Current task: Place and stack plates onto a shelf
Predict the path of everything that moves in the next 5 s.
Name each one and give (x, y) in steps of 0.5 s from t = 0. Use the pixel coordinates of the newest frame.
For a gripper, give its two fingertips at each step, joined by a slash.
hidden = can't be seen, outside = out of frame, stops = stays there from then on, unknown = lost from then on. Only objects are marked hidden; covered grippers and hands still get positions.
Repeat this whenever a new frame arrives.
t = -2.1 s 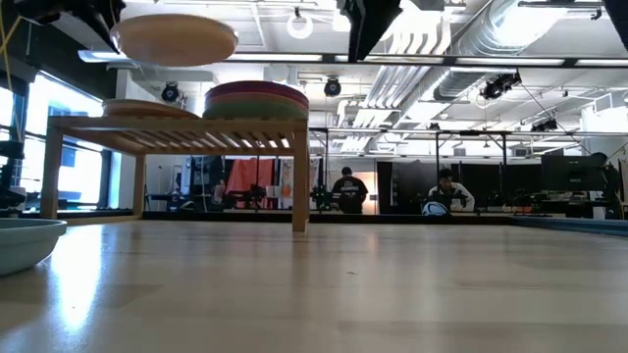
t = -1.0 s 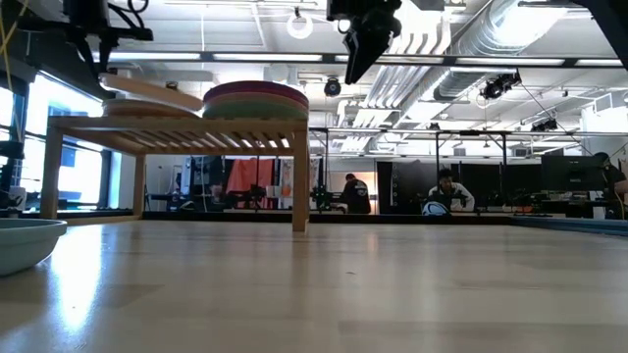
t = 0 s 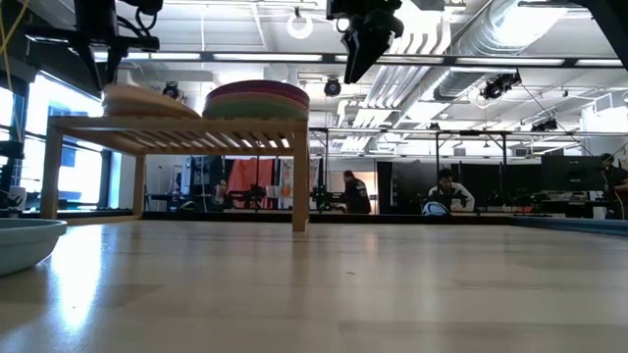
robot's left gripper: (103, 91)/(110, 91) (92, 86)/(101, 86) (130, 79)/(137, 77) (132, 102)/(139, 102) (131, 111)/(139, 112) (138, 116)/(146, 116) (151, 81)/(158, 79) (150, 40)/(155, 34) (134, 47)/(138, 40) (99, 75)/(99, 68) (31, 124)/(27, 118)
robot's right gripper: (351, 82)/(346, 83) (351, 82)/(346, 83) (351, 82)/(347, 84) (351, 82)/(347, 84) (351, 82)/(347, 84) (351, 82)/(347, 84) (350, 82)/(348, 84) (351, 70)/(354, 79) (350, 43)/(354, 57) (343, 29)/(346, 43) (340, 28)/(344, 43)

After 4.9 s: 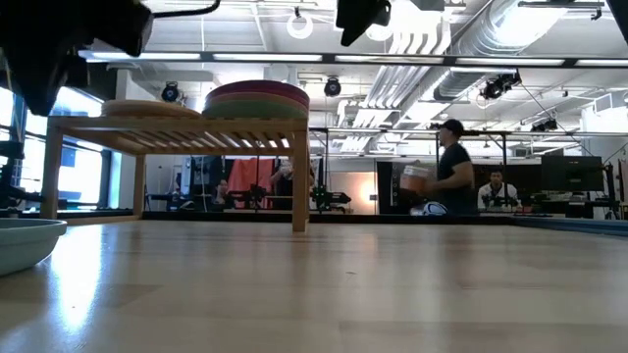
pale green plate: (5, 245) (9, 208) (13, 172) (17, 202) (21, 247) (22, 247) (22, 247) (24, 241) (28, 233) (52, 137) (100, 45)
robot's left gripper: (45, 113)/(42, 106) outside outside outside outside outside (10, 214)/outside outside outside (10, 141)/(10, 141) (44, 63)/(44, 63)
robot's right gripper: (340, 28)/(344, 43) (341, 28)/(343, 43) (342, 28)/(345, 42) (343, 28)/(345, 42) (340, 27)/(342, 41) (335, 25)/(338, 40) (335, 25)/(338, 40) (335, 25)/(338, 40) (335, 25)/(338, 40) (334, 32)/(338, 44) (334, 51)/(339, 59)

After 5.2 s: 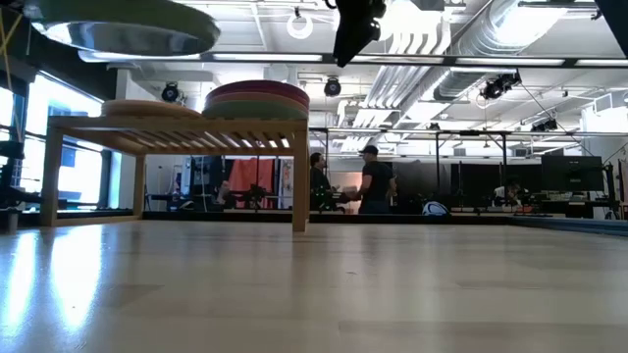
pale green plate: (122, 24) (171, 43) (159, 61) (159, 73) (160, 86) (160, 98) (157, 100) (156, 103) stops
robot's left gripper: (73, 47)/(73, 47) (114, 47)/(114, 47) (106, 56)/(107, 56) (109, 74)/(109, 74) (110, 83)/(112, 83) (111, 86)/(113, 86) (105, 95)/(110, 95) (106, 91)/(119, 91) (163, 97)/(172, 95) (168, 111)/(176, 109) (163, 111)/(172, 110)
robot's right gripper: (336, 58)/(339, 65) (338, 68)/(338, 73) (338, 75)/(337, 79) (342, 80)/(341, 84) (344, 81)/(343, 84) stops

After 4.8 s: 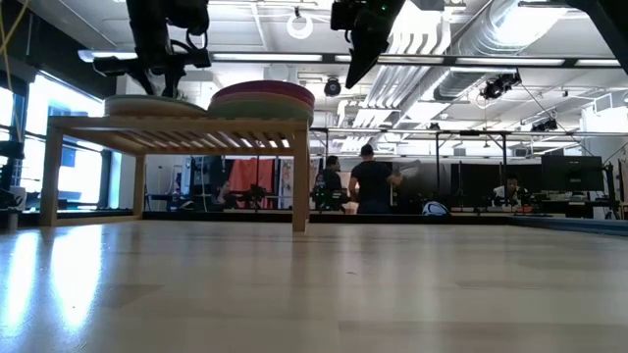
robot's left gripper: (161, 111)/(170, 110) (173, 89)/(181, 86) (192, 43)/(198, 37) outside outside outside (105, 31)/(92, 19) (118, 65)/(107, 56) (129, 78)/(119, 70) stops
robot's right gripper: (347, 84)/(347, 88) (347, 84)/(347, 88) (340, 78)/(345, 85) (321, 55)/(331, 67) (290, 13)/(304, 30) (289, 9)/(303, 26) (289, 9)/(303, 26) (290, 10)/(304, 27) (290, 9)/(304, 26) outside outside

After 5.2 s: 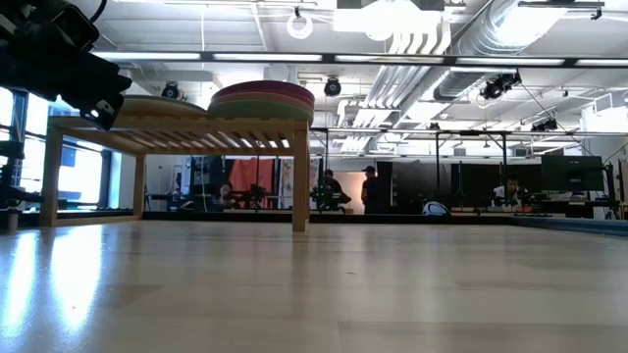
robot's right gripper: outside outside/(459, 11) (497, 16)/(487, 37) (506, 51)/(495, 71) (507, 76)/(496, 95) stops

